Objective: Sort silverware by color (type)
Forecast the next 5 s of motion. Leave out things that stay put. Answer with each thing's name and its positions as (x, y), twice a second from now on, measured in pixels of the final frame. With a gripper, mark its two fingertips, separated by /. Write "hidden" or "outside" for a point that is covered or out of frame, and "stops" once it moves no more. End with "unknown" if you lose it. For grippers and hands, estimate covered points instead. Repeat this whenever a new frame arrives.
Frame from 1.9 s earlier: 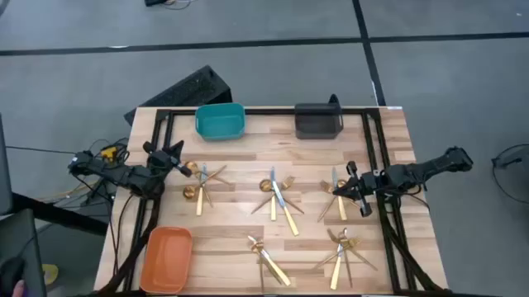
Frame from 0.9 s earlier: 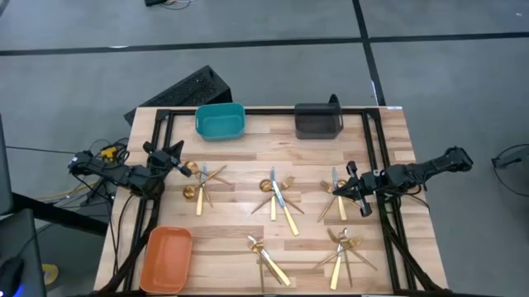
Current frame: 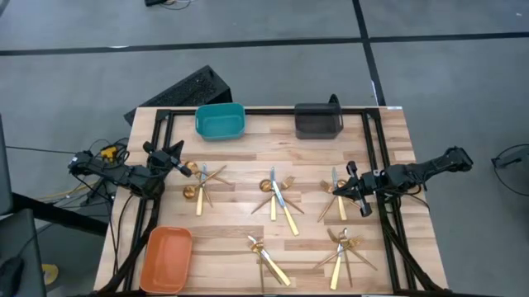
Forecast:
robot's left gripper: (184, 142)/(184, 142) (184, 142)/(184, 142) (184, 142)/(184, 142) (184, 142)/(184, 142) (187, 143)/(187, 143) (191, 146)/(191, 146) (194, 149)/(194, 149) (199, 155)/(199, 155) (201, 166)/(201, 166) (208, 165)/(211, 168) (215, 167)/(217, 171)
robot's right gripper: (332, 193)/(332, 192) (332, 193)/(332, 191) (332, 190)/(331, 189) (330, 184)/(330, 183) (322, 168)/(323, 167) (315, 160)/(318, 155) (320, 149)/(325, 144) (318, 170)/(322, 165) (329, 189)/(333, 184) (348, 203)/(351, 198) (347, 203)/(349, 198)

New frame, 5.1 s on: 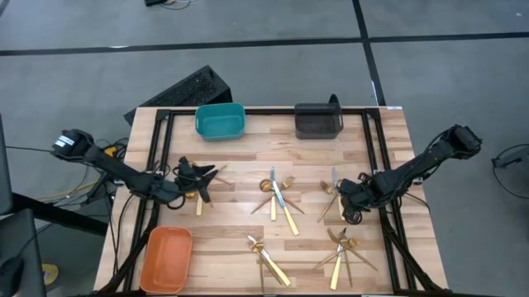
gold fork: (341, 195) (331, 184) (322, 173) (311, 166) (291, 173) (286, 175) (285, 174) (281, 171) (275, 162) (255, 143) hidden
robot's left gripper: (216, 167)/(219, 170) (220, 166)/(223, 170) (228, 163)/(232, 168) (242, 157)/(246, 166) (277, 162)/(281, 173) (278, 162)/(282, 173) (278, 162)/(282, 171) (282, 165)/(282, 167) (278, 159)/(278, 159) (247, 131)/(247, 131) (217, 112)/(217, 112)
robot's right gripper: (347, 203)/(350, 198) (347, 199)/(349, 194) (335, 187)/(336, 186) (303, 162)/(304, 160) (282, 172)/(283, 170) (282, 174)/(282, 172) (281, 172)/(282, 170) (280, 173)/(281, 171) (275, 166)/(276, 163) (273, 162)/(277, 152) (274, 163)/(278, 154)

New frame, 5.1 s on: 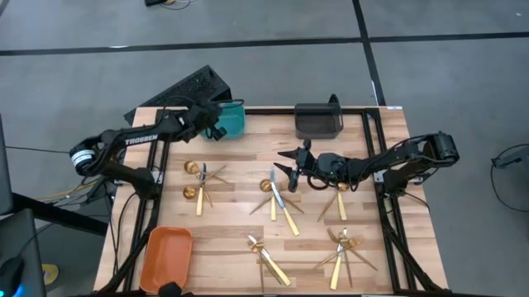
robot's left gripper: (215, 111)/(215, 111) (222, 114)/(222, 114) (222, 108)/(225, 114) (245, 134)/(248, 142) (253, 163)/(255, 172) (251, 161)/(254, 170) stops
robot's right gripper: (274, 163)/(278, 153) (274, 164)/(278, 154) (276, 168)/(280, 159) (287, 174)/(292, 165) (291, 171)/(295, 166) (290, 180)/(293, 175) (294, 177)/(297, 172) (320, 185)/(323, 179) (329, 201)/(328, 195) (333, 206)/(332, 201) (331, 196)/(331, 195)

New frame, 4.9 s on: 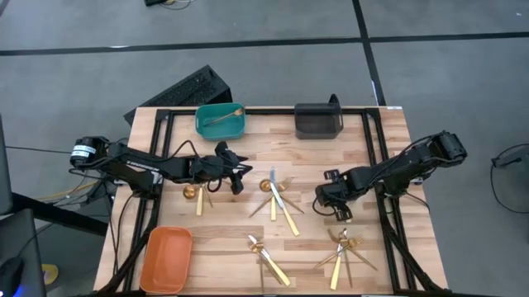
robot's left gripper: (248, 160)/(252, 168) (247, 158)/(251, 166) (246, 159)/(250, 167) (245, 158)/(249, 166) (252, 159)/(256, 167) (251, 157)/(256, 165) (235, 160)/(241, 168) (220, 168)/(225, 175) (213, 172)/(219, 179) (204, 174)/(209, 180) (207, 177)/(208, 177)
robot's right gripper: (330, 199)/(330, 198) (321, 148)/(321, 147) (329, 111)/(329, 109) (327, 116)/(326, 114) (319, 118)/(318, 115) (313, 119)/(316, 109) (289, 162)/(291, 153) (275, 196)/(274, 186) (275, 207)/(274, 196) (272, 200)/(272, 190) (272, 200)/(272, 190)

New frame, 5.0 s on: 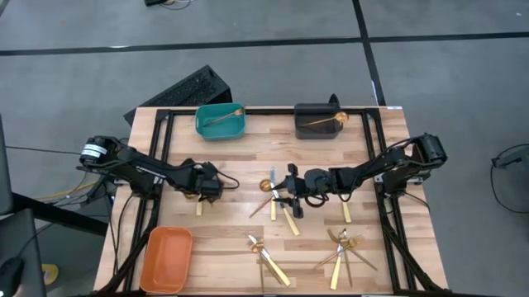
gold spoon: (203, 183) (214, 185) (226, 186) (237, 187) (241, 187) (241, 187) (242, 194) (247, 198) (247, 192) (246, 186) (279, 156)
robot's left gripper: (207, 177)/(207, 177) (223, 166)/(223, 167) (234, 170)/(235, 170) (243, 185)/(243, 186) (245, 184)/(246, 185) (245, 184)/(246, 185) (246, 192)/(246, 194) (247, 203)/(246, 205) (250, 203)/(250, 204) (253, 169)/(255, 175) (239, 161)/(244, 169)
robot's right gripper: (272, 200)/(272, 190) (269, 185)/(270, 175) (267, 183)/(269, 173) (267, 189)/(266, 180) (268, 192)/(267, 183) (268, 192)/(267, 183) (262, 191)/(259, 181) (253, 200)/(250, 191) (252, 197)/(250, 192) (256, 181)/(256, 181) (316, 127)/(316, 126)

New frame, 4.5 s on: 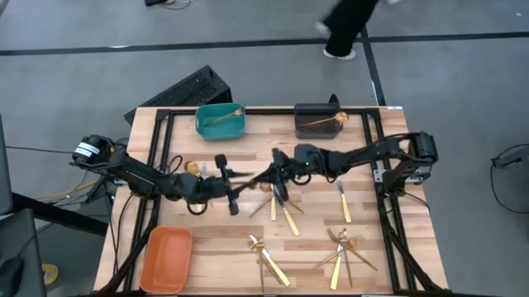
gold spoon: (246, 186) (279, 156) (312, 125) (316, 124) stops
robot's left gripper: (253, 169)/(255, 175) (239, 161)/(244, 169) (235, 164)/(241, 171) (235, 164)/(241, 171) (235, 164)/(240, 172) (235, 164)/(240, 172) (234, 158)/(239, 165) (240, 151)/(245, 159) (249, 151)/(252, 160) stops
robot's right gripper: (256, 181)/(256, 181) (316, 127)/(316, 126) (351, 111)/(351, 110) (347, 115)/(347, 114) (340, 124)/(344, 118) (327, 162)/(330, 157) (328, 193)/(331, 188) (336, 206)/(339, 203) (326, 213)/(330, 209) (341, 204)/(346, 201) (337, 201)/(347, 197)

